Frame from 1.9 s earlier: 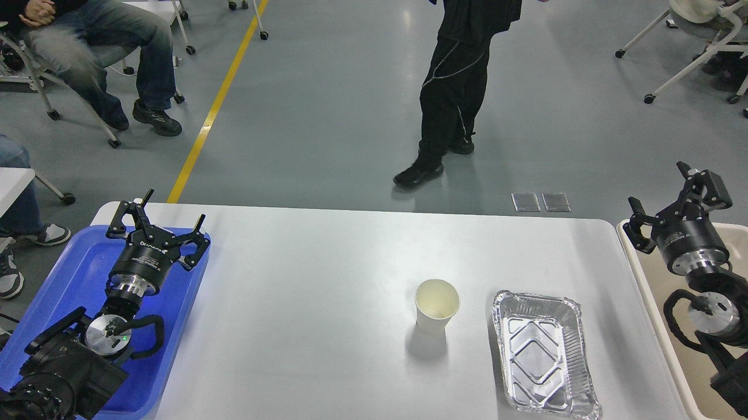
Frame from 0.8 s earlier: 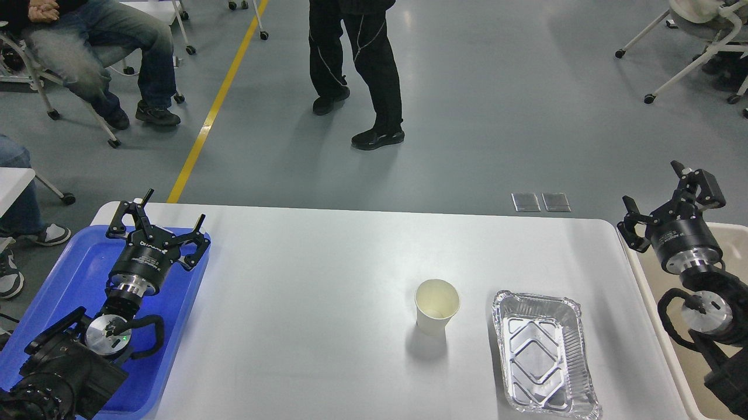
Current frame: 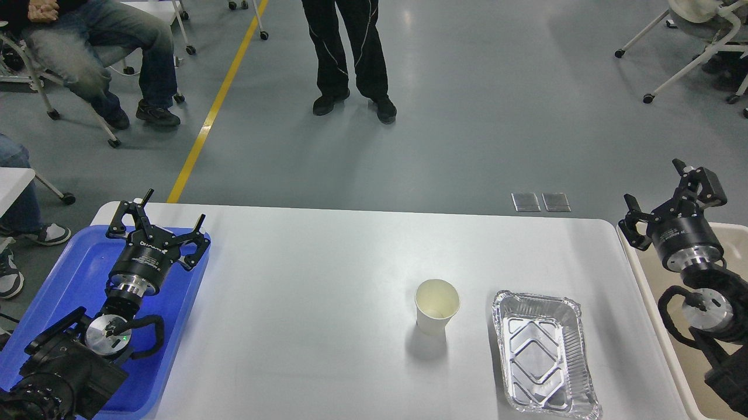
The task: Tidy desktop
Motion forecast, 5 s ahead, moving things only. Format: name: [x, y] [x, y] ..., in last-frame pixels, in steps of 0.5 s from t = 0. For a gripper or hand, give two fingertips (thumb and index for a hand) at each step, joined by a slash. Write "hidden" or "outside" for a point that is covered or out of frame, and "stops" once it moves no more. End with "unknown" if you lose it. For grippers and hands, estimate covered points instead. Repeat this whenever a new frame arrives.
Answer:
white paper cup: [436, 307] [436, 307] [436, 307] [436, 307] [436, 307] [436, 307] [436, 307] [436, 307] [436, 307] [435, 304] [443, 278]
robot's right gripper: [683, 149]/[635, 182] [631, 125]/[613, 168] [592, 103]/[608, 138] [523, 144]/[561, 148] [459, 220]/[495, 209] [421, 277]/[455, 271] [413, 290]/[446, 284] [420, 293]/[454, 287] [423, 298]/[436, 295] [428, 297]/[428, 297] [436, 269]/[436, 269]

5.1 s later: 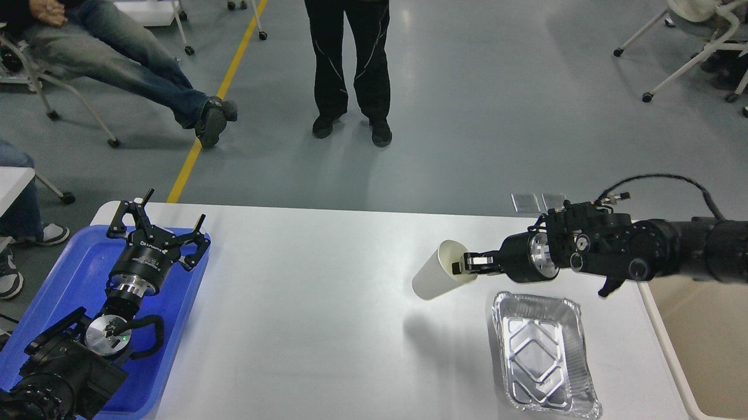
white paper cup: [445, 270] [472, 192] [512, 123] [662, 97] hidden hidden [743, 299] [738, 304] hidden hidden hidden
seated person's hand: [62, 6]/[68, 19] [63, 7]/[69, 19] [63, 7]/[69, 20] [63, 7]/[69, 18] [64, 6]/[69, 18] [64, 7]/[70, 20] [64, 7]/[70, 20] [49, 17]/[65, 26] stops
robot's right gripper: [439, 261]/[439, 261] [466, 184]/[466, 184] [519, 112]/[519, 112] [665, 93]/[665, 93] outside outside outside [747, 304]/outside [738, 277]/outside outside outside/[720, 126]

